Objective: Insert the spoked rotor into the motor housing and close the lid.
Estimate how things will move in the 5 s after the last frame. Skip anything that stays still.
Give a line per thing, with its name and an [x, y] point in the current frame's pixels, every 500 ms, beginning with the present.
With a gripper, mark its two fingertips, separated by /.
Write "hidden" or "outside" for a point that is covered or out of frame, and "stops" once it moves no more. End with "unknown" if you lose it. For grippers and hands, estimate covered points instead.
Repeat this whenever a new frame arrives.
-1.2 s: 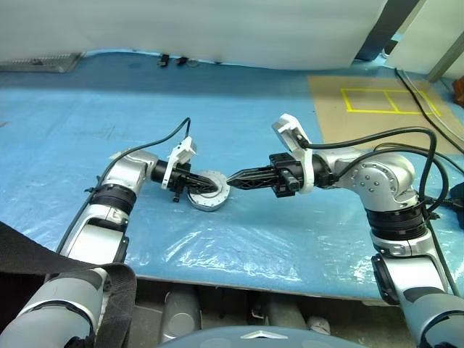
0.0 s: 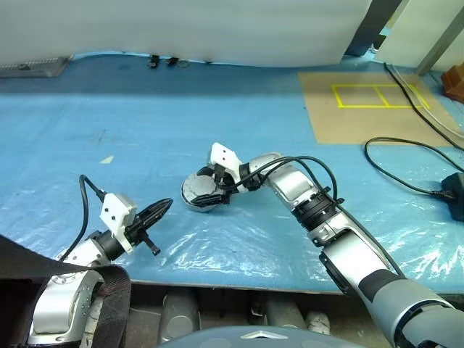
left gripper: [172, 199]/[173, 202] [170, 198]/[170, 200] [168, 196]/[169, 199] [172, 193]/[172, 196] [176, 190]/[177, 193] [183, 187]/[184, 189] [198, 182]/[199, 184] stops
right gripper: [191, 202]/[197, 173] [190, 198]/[193, 175] [187, 198]/[192, 175] [185, 199]/[192, 176] [187, 199]/[192, 176] [189, 199]/[194, 175] [189, 201]/[197, 173] [194, 197]/[203, 172] [199, 194]/[210, 175] [206, 197]/[219, 186] [196, 194]/[207, 196]

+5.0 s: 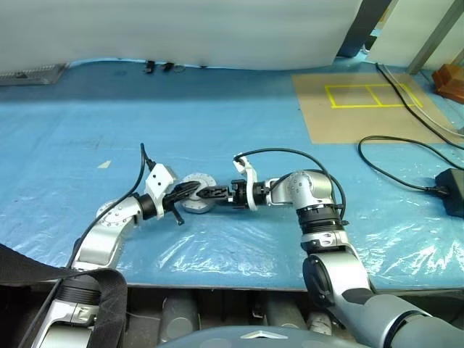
round silver lid: [198, 191] [194, 189] [189, 187] [187, 168] [181, 156] [175, 157] [174, 155] [165, 152] [122, 148] [108, 152] [106, 153]
silver motor housing: [198, 195] [194, 194] [190, 192] [187, 173] [182, 160] [175, 161] [175, 159] [166, 156] [123, 152] [109, 156] [107, 157]
left gripper: [199, 182]/[200, 184] [196, 179]/[197, 181] [192, 175]/[193, 178] [175, 168]/[176, 174] [173, 161]/[174, 172] [178, 153]/[178, 168] [178, 150]/[177, 166] [167, 147]/[167, 160] [122, 142]/[124, 153] [100, 146]/[108, 159] [85, 149]/[101, 165]
right gripper: [196, 194]/[207, 196] [198, 187]/[206, 193] [200, 185]/[205, 191] [199, 168]/[204, 175] [195, 157]/[200, 165] [189, 158]/[195, 167] [189, 156]/[195, 165] [190, 149]/[196, 159] [199, 132]/[207, 146] stops

